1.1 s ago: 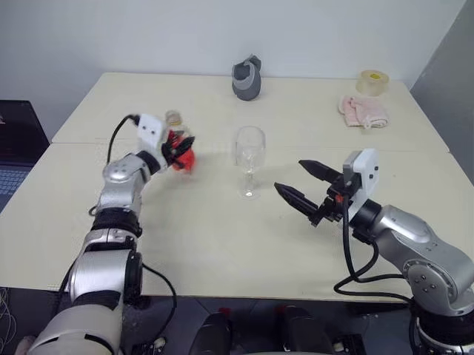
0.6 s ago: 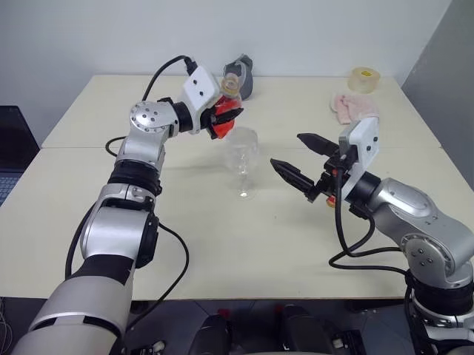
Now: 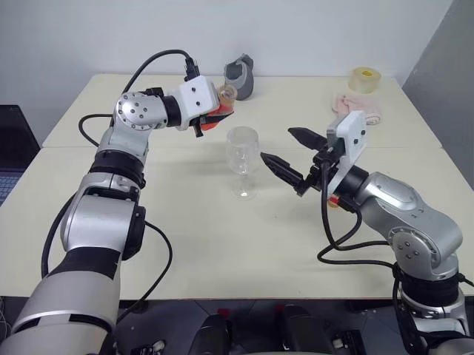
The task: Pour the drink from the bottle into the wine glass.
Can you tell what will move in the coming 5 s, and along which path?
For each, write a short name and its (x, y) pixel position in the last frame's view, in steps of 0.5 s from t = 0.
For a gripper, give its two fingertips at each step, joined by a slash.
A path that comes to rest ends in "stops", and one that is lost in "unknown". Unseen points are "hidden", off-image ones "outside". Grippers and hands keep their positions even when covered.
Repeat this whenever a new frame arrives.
plastic bottle of red drink: (218, 106) (211, 102) (209, 98) (209, 96) (207, 92) (205, 87) (203, 84) (202, 82) (202, 77) (202, 74) (202, 72)
left gripper: (234, 112)/(216, 92) (220, 114)/(219, 87) (212, 111)/(225, 83) (209, 110)/(229, 86) (207, 107)/(228, 83) (205, 102)/(227, 78) (204, 99)/(225, 75) (204, 97)/(226, 73) (205, 92)/(225, 68) (206, 89)/(225, 64) (206, 88)/(226, 63)
right gripper: (260, 153)/(287, 129) (254, 152)/(282, 128) (255, 152)/(282, 129) (254, 152)/(281, 129) (254, 152)/(281, 130) (255, 152)/(281, 130) (253, 155)/(279, 132) (253, 156)/(279, 134) (252, 157)/(277, 132) (249, 152)/(275, 129) (250, 152)/(275, 129)

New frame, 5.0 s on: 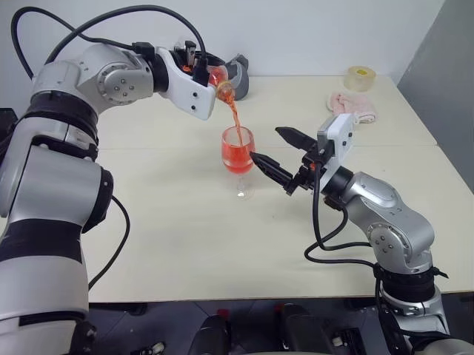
plastic bottle of red drink: (202, 72) (198, 68) (194, 63) (189, 58) (168, 112) (156, 155) (157, 157) (158, 157) stops
left gripper: (206, 88)/(226, 63) (206, 79)/(212, 59) (207, 68)/(195, 54) (207, 57)/(179, 49) (182, 104)/(155, 104) (168, 146)/(143, 148) (175, 151)/(144, 150) (178, 153)/(139, 152) (176, 168)/(139, 166) (186, 188)/(152, 186) (201, 200)/(164, 197)
right gripper: (250, 152)/(275, 129) (252, 158)/(276, 132) (254, 165)/(278, 137) (256, 172)/(279, 142) (262, 190)/(283, 157) (265, 197)/(285, 161) (265, 190)/(286, 155) (263, 191)/(284, 157) (266, 199)/(287, 167) (290, 201)/(318, 180) (322, 194)/(358, 187)

